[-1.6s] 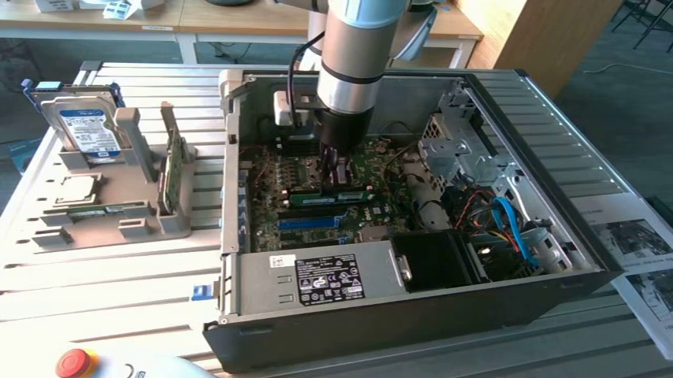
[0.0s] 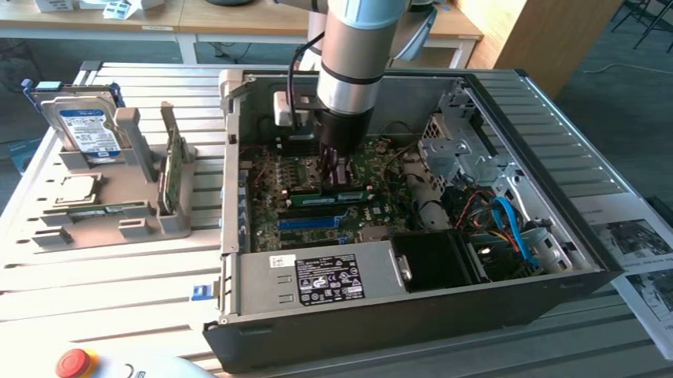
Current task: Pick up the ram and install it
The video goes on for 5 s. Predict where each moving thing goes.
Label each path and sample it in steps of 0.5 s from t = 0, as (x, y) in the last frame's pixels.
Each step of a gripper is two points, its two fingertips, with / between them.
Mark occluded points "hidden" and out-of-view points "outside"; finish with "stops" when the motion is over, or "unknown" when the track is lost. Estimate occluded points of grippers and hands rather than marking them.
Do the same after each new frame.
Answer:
gripper: (325, 195)/(325, 195) (325, 193)/(325, 193) (326, 190)/(326, 190) (326, 185)/(326, 185) (327, 181)/(327, 182) (327, 178)/(327, 178) (327, 174)/(327, 174) (328, 170)/(328, 170) (328, 166)/(328, 166) (328, 161)/(328, 161) (329, 157)/(329, 157)

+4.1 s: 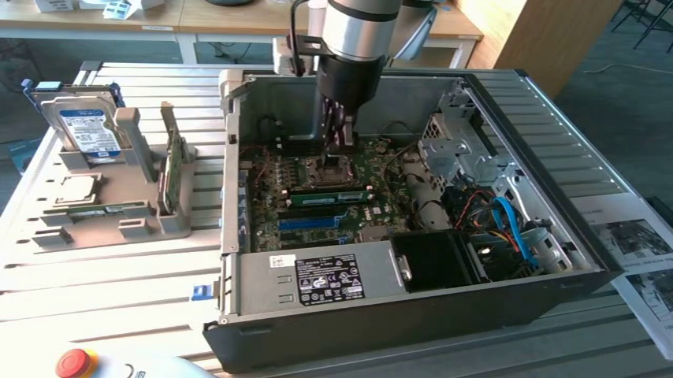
gripper: (328, 165)/(328, 165) (328, 160)/(328, 160) (329, 156)/(329, 157) (329, 153)/(329, 153) (329, 149)/(329, 149) stops

